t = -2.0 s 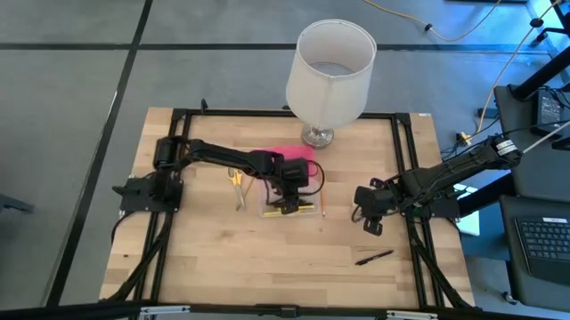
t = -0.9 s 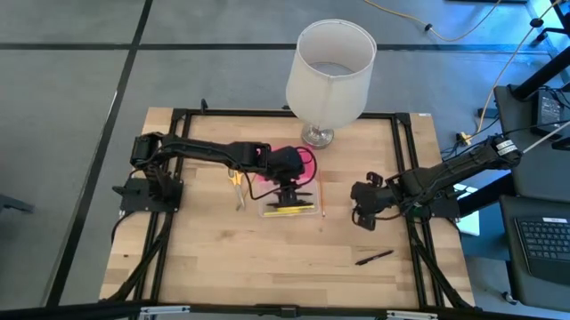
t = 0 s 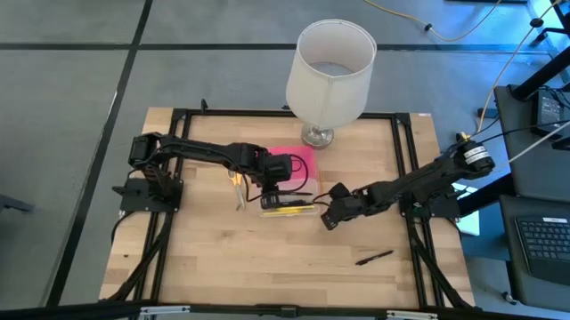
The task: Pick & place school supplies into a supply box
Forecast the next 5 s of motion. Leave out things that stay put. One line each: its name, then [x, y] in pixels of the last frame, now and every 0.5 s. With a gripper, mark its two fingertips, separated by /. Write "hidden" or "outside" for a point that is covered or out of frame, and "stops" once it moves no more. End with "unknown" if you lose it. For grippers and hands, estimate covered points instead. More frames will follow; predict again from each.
robot's left gripper: [275, 185]/[276, 192] [271, 170]/[272, 178] [270, 168]/[271, 175] [270, 168]/[271, 175] [270, 168]/[271, 175] [272, 167]/[274, 175] [277, 166]/[279, 173] stops
robot's right gripper: [326, 213]/[332, 209] [322, 214]/[328, 210] [325, 214]/[331, 210] [331, 215]/[333, 213] [337, 218]/[339, 216] [342, 218]/[343, 217] [352, 216]/[352, 215] [352, 219]/[355, 215] stops

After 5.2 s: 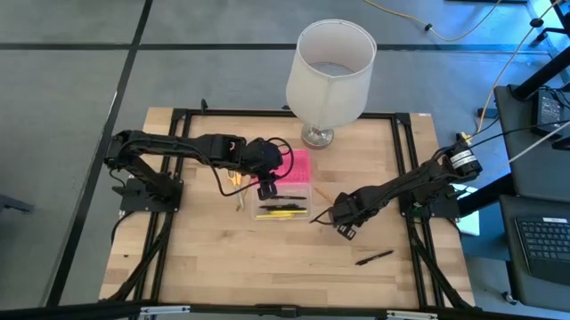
orange pencil: [328, 198] [340, 195] [321, 196] [303, 198] [289, 199] [284, 200] stops
robot's left gripper: [277, 169]/[279, 176] [277, 169]/[279, 176] [267, 169]/[269, 177] [247, 170]/[251, 177] [244, 177]/[248, 184] [244, 176]/[248, 184] [244, 176]/[248, 184] [235, 176]/[240, 183] [243, 189]/[248, 195] [253, 196]/[257, 201] [253, 196]/[258, 201]
robot's right gripper: [356, 219]/[356, 219] [360, 214]/[360, 214] [335, 212]/[335, 212] [315, 202]/[315, 202] [311, 203]/[311, 202] [307, 204]/[307, 203] [310, 206]/[310, 201] [319, 198]/[320, 192] [360, 210]/[360, 205] [368, 217]/[368, 212] [363, 201]/[364, 196]

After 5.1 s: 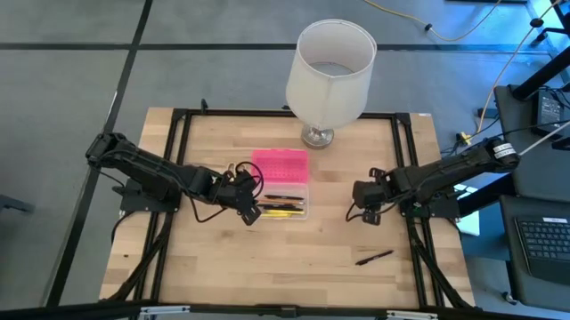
robot's right gripper: [363, 203]/[364, 198] [365, 213]/[364, 201] [368, 217]/[366, 205] [370, 216]/[369, 208] [368, 214]/[368, 213] [363, 214]/[363, 213] [306, 197]/[306, 195] [279, 182]/[279, 181] [281, 199]/[281, 197] stops

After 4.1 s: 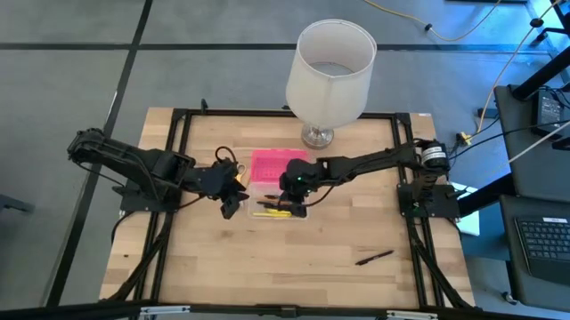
robot's left gripper: [246, 190]/[249, 196] [246, 189]/[249, 195] [246, 189]/[249, 195] [246, 189]/[249, 195] [246, 188]/[249, 195] [247, 175]/[250, 182] [247, 171]/[250, 179] stops
robot's right gripper: [282, 200]/[282, 198] [281, 203]/[281, 201] [281, 203]/[281, 202] [281, 204]/[281, 201] [297, 208]/[296, 202] [347, 232]/[346, 226] [364, 265]/[363, 258] [368, 271]/[366, 259] [365, 266]/[363, 254] stops

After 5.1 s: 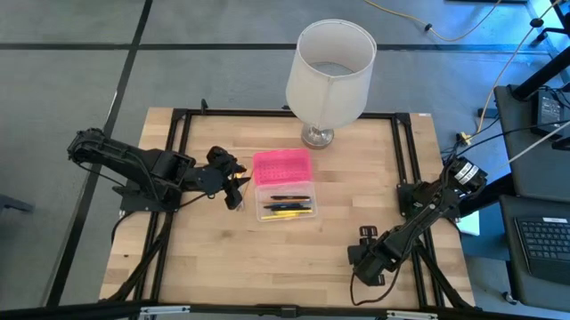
robot's left gripper: [247, 170]/[250, 177] [247, 170]/[250, 177] [247, 170]/[250, 177] [247, 170]/[250, 177] [247, 173]/[250, 180] [247, 176]/[250, 184] [248, 178]/[250, 185] [247, 178]/[250, 185] [245, 184]/[250, 190] [239, 185]/[245, 189] [221, 177]/[228, 179]
robot's right gripper: [365, 265]/[363, 253] [363, 260]/[362, 254] [362, 256]/[362, 254] [360, 258]/[360, 256] [348, 241]/[348, 240] [306, 209]/[306, 207] [286, 201]/[286, 199] [283, 206]/[283, 204] [282, 208]/[282, 202] [291, 196]/[291, 190] [301, 194]/[301, 188]

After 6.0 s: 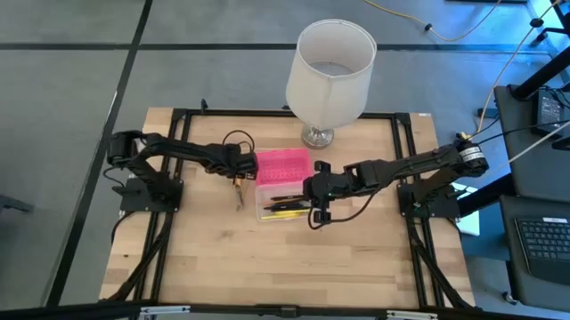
yellow-handled scissors: [237, 186] [235, 187] [232, 188] hidden [247, 173] [247, 181] [248, 184] stops
robot's left gripper: [234, 170]/[240, 171] [234, 172]/[240, 173] [236, 171]/[238, 173] [236, 169]/[238, 170] [273, 163]/[273, 163] [258, 169]/[258, 169] [256, 176]/[255, 183] [252, 177]/[250, 189] [256, 182]/[253, 192] [259, 182]/[255, 192] [258, 186]/[255, 193]

